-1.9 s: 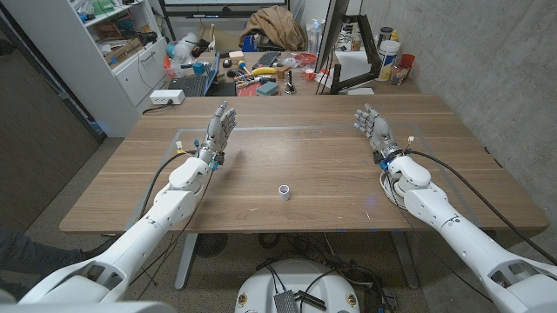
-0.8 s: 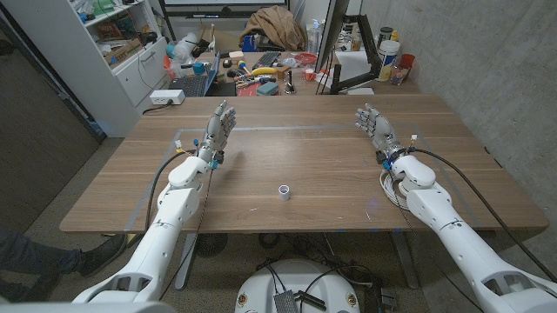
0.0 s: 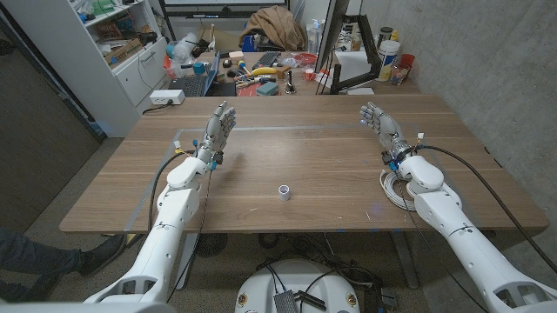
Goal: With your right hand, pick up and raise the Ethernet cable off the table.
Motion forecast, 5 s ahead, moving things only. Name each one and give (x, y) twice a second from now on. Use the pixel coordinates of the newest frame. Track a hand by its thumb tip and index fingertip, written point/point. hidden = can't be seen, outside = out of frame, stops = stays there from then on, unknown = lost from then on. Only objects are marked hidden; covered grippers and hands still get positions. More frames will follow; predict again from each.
right robot hand: (370, 103)/(362, 108) (372, 101)/(365, 106) (375, 100)/(367, 104) (377, 99)/(369, 103) (379, 100)/(372, 103) (384, 101)/(376, 104) (387, 103)/(379, 105) (389, 106)/(382, 107) (390, 110)/(384, 109) (391, 113)/(386, 111) (393, 116)/(387, 113)

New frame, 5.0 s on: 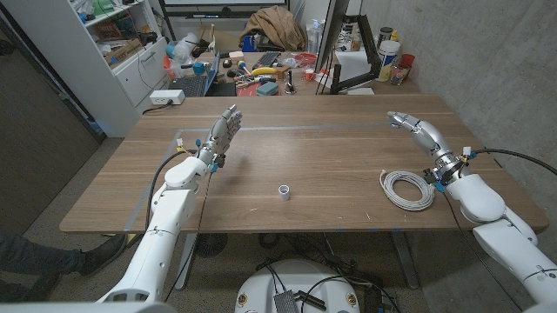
right robot hand: (393, 116)/(387, 113) (399, 120)/(394, 115) (400, 124)/(397, 118) (402, 129)/(399, 121) (403, 134)/(402, 124) (405, 138)/(405, 127) (402, 146)/(403, 131) (400, 152)/(403, 136) (398, 158)/(402, 140) (396, 165)/(401, 145) (393, 172)/(399, 150)

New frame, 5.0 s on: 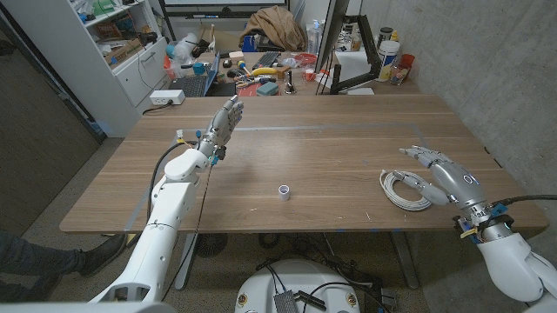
right robot hand: (393, 172)/(399, 150) (389, 179)/(395, 155) (385, 184)/(391, 159) (385, 189)/(389, 164) (385, 193)/(391, 168) (385, 194)/(392, 172) (387, 197)/(392, 174) (388, 199)/(392, 176) (388, 201)/(393, 177) stops

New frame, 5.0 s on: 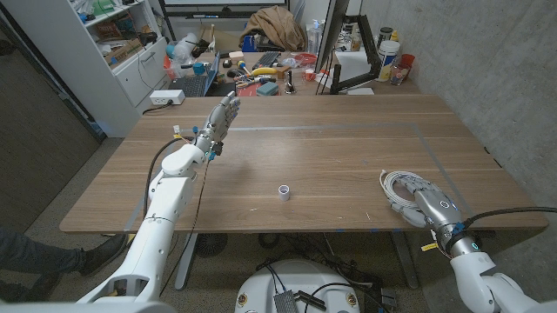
coiled white Ethernet cable: (407, 190) (407, 190) (407, 190) (407, 190) (407, 190) (406, 190) (404, 186) (403, 183) (403, 182) stops
right robot hand: (390, 203)/(395, 180) (388, 203)/(394, 181) (386, 203)/(394, 183) (385, 203)/(393, 184) (385, 203)/(393, 184) (385, 200)/(392, 185) (390, 197)/(392, 186) (392, 195)/(394, 185) (392, 193)/(394, 184) (392, 191)/(394, 184) (391, 188)/(394, 180)

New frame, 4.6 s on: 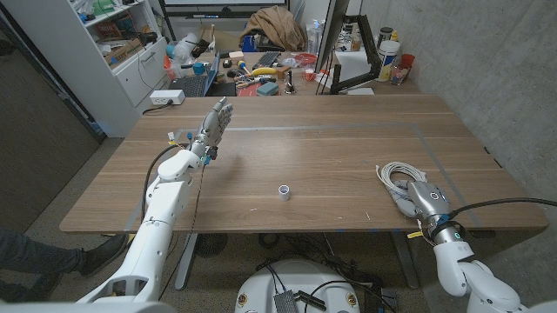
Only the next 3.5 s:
coiled white Ethernet cable: (403, 182) (403, 177) (403, 172) (403, 167) (404, 158) (407, 151) (409, 143) (412, 135)
right robot hand: (392, 191)/(394, 183) (391, 187)/(394, 179) (391, 182)/(394, 174) (391, 177)/(394, 169) (394, 169)/(396, 162) (396, 164)/(399, 155) (398, 157)/(402, 148) (399, 149)/(405, 141)

